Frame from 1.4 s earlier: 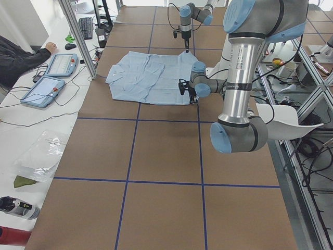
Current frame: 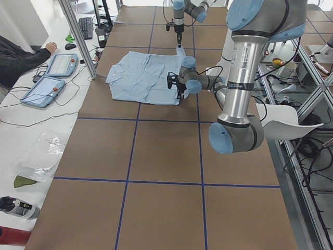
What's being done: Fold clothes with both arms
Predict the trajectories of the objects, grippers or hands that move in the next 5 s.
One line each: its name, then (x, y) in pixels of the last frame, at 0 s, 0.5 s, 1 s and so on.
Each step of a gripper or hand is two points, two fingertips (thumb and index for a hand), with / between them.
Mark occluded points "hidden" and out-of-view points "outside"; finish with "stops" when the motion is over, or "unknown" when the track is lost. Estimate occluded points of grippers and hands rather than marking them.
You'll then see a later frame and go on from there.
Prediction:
light blue shirt: (147, 78) (144, 77) (141, 77) (138, 76) (136, 75) (135, 76) stops
robot's left gripper: (178, 98)/(178, 98) (171, 92)/(171, 92) (159, 87)/(159, 87) (148, 82)/(148, 82) (132, 83)/(132, 83) (121, 89)/(121, 89) (117, 89)/(117, 89) (116, 92)/(116, 91) (116, 93)/(116, 93) (115, 94)/(115, 92) (115, 97)/(116, 87)
robot's right gripper: (180, 47)/(180, 47) (175, 44)/(175, 44) (164, 42)/(164, 42) (153, 37)/(153, 37) (144, 35)/(144, 35) (139, 39)/(139, 39) (136, 41)/(136, 41) (134, 42)/(134, 42) (134, 42)/(134, 42) (134, 43)/(135, 43) (133, 44)/(137, 40)

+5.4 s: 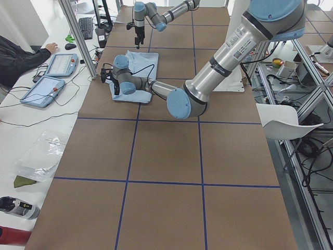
light blue shirt: (134, 78) (134, 78) (134, 78) (134, 78) (134, 78) (135, 77) (138, 74) (148, 71) (161, 68) (175, 65) (180, 64)
person's hand: (57, 48)/(57, 44) (57, 48)/(56, 45) (56, 48)/(56, 45) (58, 49)/(58, 45) (59, 49)/(59, 46) (59, 48)/(60, 45) (58, 46)/(59, 43) (55, 43)/(56, 40) (50, 41)/(52, 38) (46, 38)/(48, 35) (40, 37)/(42, 34)
robot's left gripper: (116, 94)/(116, 82) (117, 93)/(117, 82) (117, 93)/(117, 82) (117, 94)/(117, 82) (117, 95)/(117, 84) (117, 95)/(117, 84) (117, 93)/(117, 83) (118, 93)/(118, 83) (120, 93)/(119, 83) (121, 94)/(121, 84) (130, 91)/(130, 80)
robot's right gripper: (138, 48)/(142, 44) (150, 51)/(153, 47) (156, 56)/(158, 52) (155, 56)/(157, 52) (155, 57)/(157, 53) (156, 55)/(156, 55) (159, 52)/(159, 52) (173, 47)/(173, 47) (194, 45)/(194, 45) (213, 47)/(213, 47) (205, 47)/(203, 46)

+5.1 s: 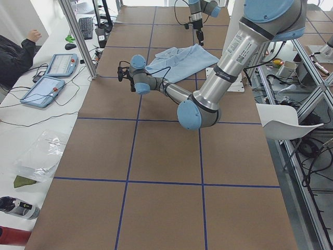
light blue shirt: (181, 64) (181, 64) (181, 64) (181, 64) (181, 64) (176, 66) (169, 69) (162, 73) (159, 74) (157, 75) (155, 76)
person's hand: (40, 37)/(41, 34) (42, 45)/(43, 43) (43, 52)/(45, 50) (41, 54)/(42, 52) (39, 56)/(41, 54) (38, 59)/(40, 58) (37, 62)/(39, 62) (35, 65)/(37, 66) (34, 65)/(36, 67) stops
robot's left gripper: (132, 90)/(132, 78) (153, 84)/(151, 73) (166, 84)/(163, 73) (167, 88)/(164, 78) (166, 86)/(165, 81) (163, 82)/(163, 82) (146, 85)/(146, 85) (128, 84)/(128, 84) (120, 83)/(120, 83) (120, 84)/(119, 78) (127, 87)/(126, 75)
robot's right gripper: (202, 46)/(201, 45) (186, 38)/(185, 37) (181, 37)/(181, 36) (181, 38)/(180, 37) (180, 38)/(180, 37) (180, 38)/(180, 37) (179, 37)/(179, 36) (178, 37)/(177, 36) (176, 37)/(176, 36) (173, 40)/(172, 39) (172, 49)/(172, 46)

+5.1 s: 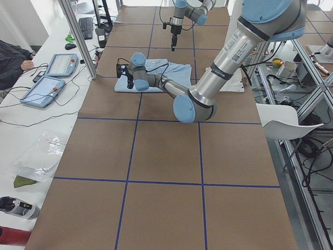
robot's left gripper: (128, 87)/(128, 75) (136, 87)/(136, 74) (138, 87)/(138, 75) (139, 88)/(138, 76) (139, 88)/(138, 76) (139, 88)/(138, 75) (139, 88)/(139, 76) (139, 88)/(138, 76) (139, 87)/(138, 75) (140, 87)/(139, 75) (142, 87)/(141, 75)
robot's right gripper: (173, 51)/(172, 48) (177, 65)/(175, 59) (179, 72)/(177, 64) (179, 72)/(176, 64) (178, 71)/(175, 63) (177, 70)/(174, 62) (177, 70)/(174, 62) (179, 71)/(176, 63) (179, 70)/(176, 63) (176, 68)/(173, 60) (173, 61)/(169, 53)

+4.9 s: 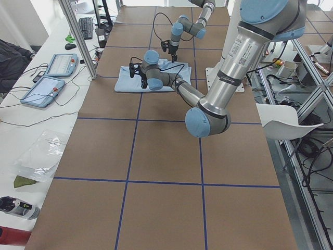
robot's left gripper: (142, 87)/(141, 75) (143, 86)/(142, 74) (143, 87)/(142, 75) (143, 88)/(142, 76) (143, 88)/(142, 76) (143, 88)/(142, 76) (143, 87)/(141, 75) (143, 87)/(142, 75) (143, 86)/(142, 74) (144, 82)/(143, 70) (144, 79)/(144, 67)
robot's right gripper: (173, 62)/(170, 54) (171, 56)/(168, 48) (165, 57)/(161, 50) (160, 66)/(156, 58) (159, 68)/(155, 61) (159, 69)/(155, 61) (156, 65)/(153, 57) (152, 54)/(149, 46) (149, 52)/(145, 45) (144, 59)/(140, 52) (146, 66)/(142, 59)

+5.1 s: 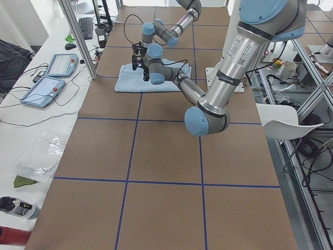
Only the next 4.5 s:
robot's left gripper: (144, 79)/(144, 67) (144, 77)/(144, 65) (144, 76)/(144, 64) (144, 75)/(143, 63) (145, 75)/(144, 63) (155, 73)/(153, 61) (179, 78)/(175, 67) (193, 84)/(188, 74) (194, 92)/(189, 82) (193, 93)/(188, 84)
robot's right gripper: (146, 67)/(142, 60) (150, 69)/(145, 62) (148, 66)/(145, 59) (145, 62)/(142, 54) (144, 59)/(140, 52) (150, 54)/(147, 49) (161, 50)/(159, 46) (167, 49)/(166, 45) stops

